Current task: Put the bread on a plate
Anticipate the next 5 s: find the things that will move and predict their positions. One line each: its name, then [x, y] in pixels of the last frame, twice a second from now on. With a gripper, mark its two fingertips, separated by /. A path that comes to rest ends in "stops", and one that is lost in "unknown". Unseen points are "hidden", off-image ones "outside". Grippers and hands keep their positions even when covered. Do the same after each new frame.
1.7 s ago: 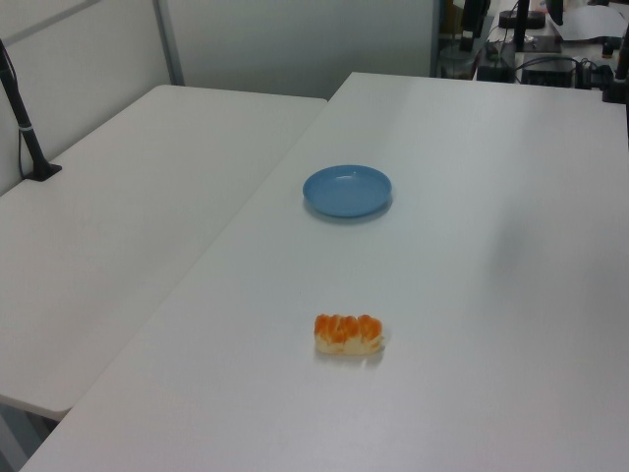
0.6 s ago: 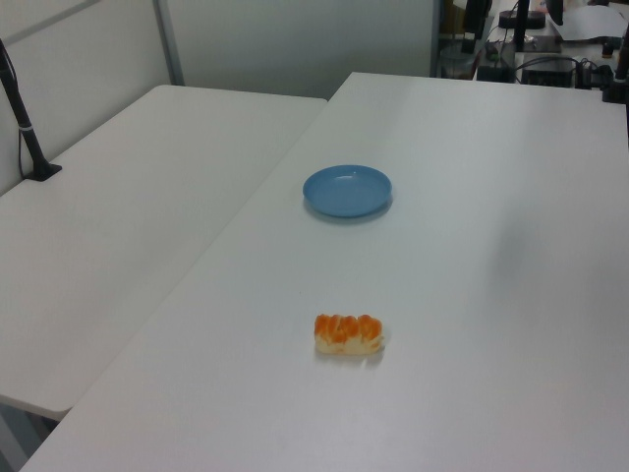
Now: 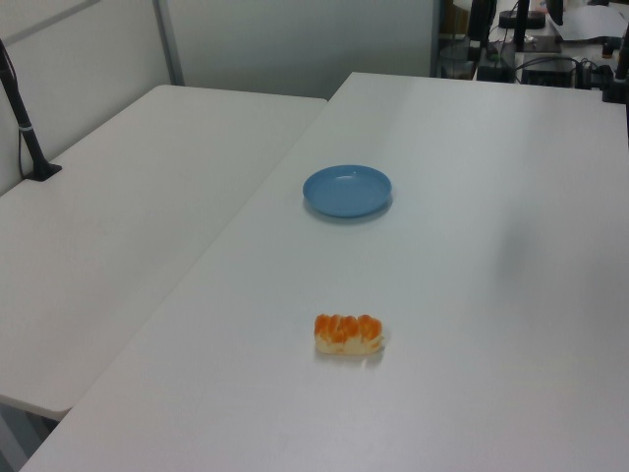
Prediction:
orange-topped bread roll: [349, 334] [349, 334] [349, 334] [349, 334] [349, 334] [349, 334] [349, 334] [349, 334] [349, 334] [347, 332] [340, 294]
gripper: [479, 49]/[472, 63] [480, 49]/[472, 63] [481, 49]/[471, 62] [463, 83]/[450, 98] [432, 152]/[418, 172] [407, 207]/[398, 235] [368, 262]/[357, 295] [368, 299]/[358, 335] [368, 314]/[359, 352] [366, 330]/[362, 350] [350, 303]/[346, 316]

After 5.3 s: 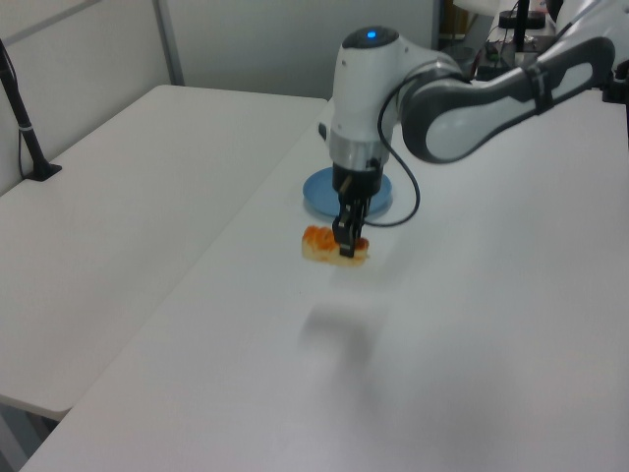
orange-topped bread roll: [335, 246] [358, 158] [361, 132] [346, 139] [340, 164] [340, 179] [344, 194] stops
gripper: [352, 247]/[346, 258] [374, 158]/[368, 167] [379, 128]/[372, 137] [358, 140]/[351, 148] [354, 170]/[347, 177] [354, 185]/[347, 193] [360, 175]/[342, 197] [370, 138]/[349, 160] [446, 44]/[423, 62] [487, 15]/[469, 31] [477, 46]/[463, 64]

